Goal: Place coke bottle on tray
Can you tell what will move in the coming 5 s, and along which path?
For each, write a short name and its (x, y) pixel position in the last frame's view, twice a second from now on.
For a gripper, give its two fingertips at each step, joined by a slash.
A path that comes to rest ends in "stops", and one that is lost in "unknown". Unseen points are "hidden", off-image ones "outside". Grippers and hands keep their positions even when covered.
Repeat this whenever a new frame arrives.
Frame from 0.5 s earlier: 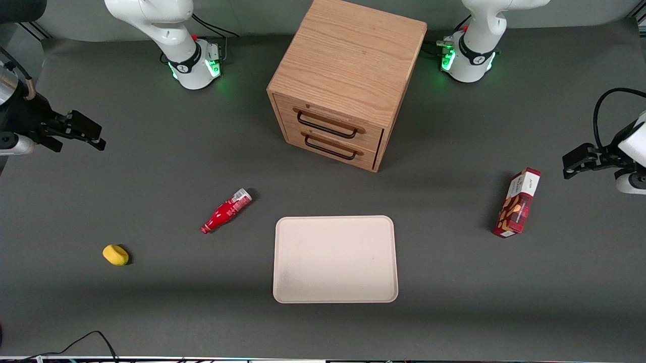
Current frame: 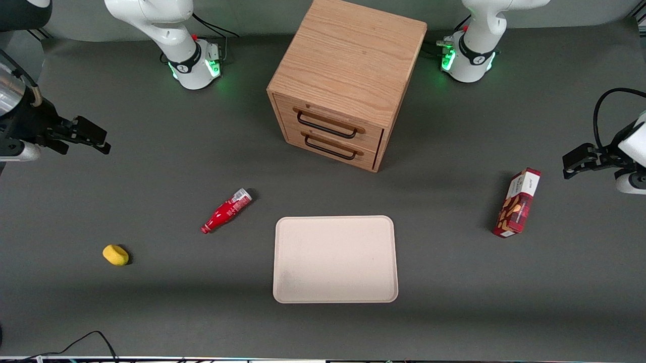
red coke bottle: (228, 210) (228, 210) (228, 210) (228, 210) (228, 210) (228, 210) (230, 221) (234, 237) (254, 245) (280, 251) (288, 255)
gripper: (71, 152)/(110, 151) (146, 174)/(178, 183) (201, 187)/(222, 205) (216, 191)/(233, 209) (221, 196)/(237, 215) (227, 203)/(236, 214) (223, 213)/(233, 224) (221, 230)/(237, 238) (263, 240)/(280, 238) (278, 246)/(294, 245) (280, 251)/(295, 250)

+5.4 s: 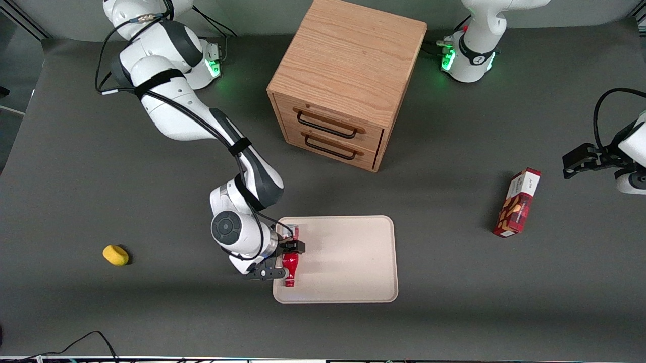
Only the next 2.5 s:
red coke bottle: (291, 255) (292, 255) (292, 255) (295, 255) (303, 254) (313, 255)
gripper: (276, 253)/(300, 251) (275, 256)/(301, 254) (273, 258)/(299, 256) (260, 254)/(289, 251) (169, 231)/(203, 233) (108, 178)/(143, 181)

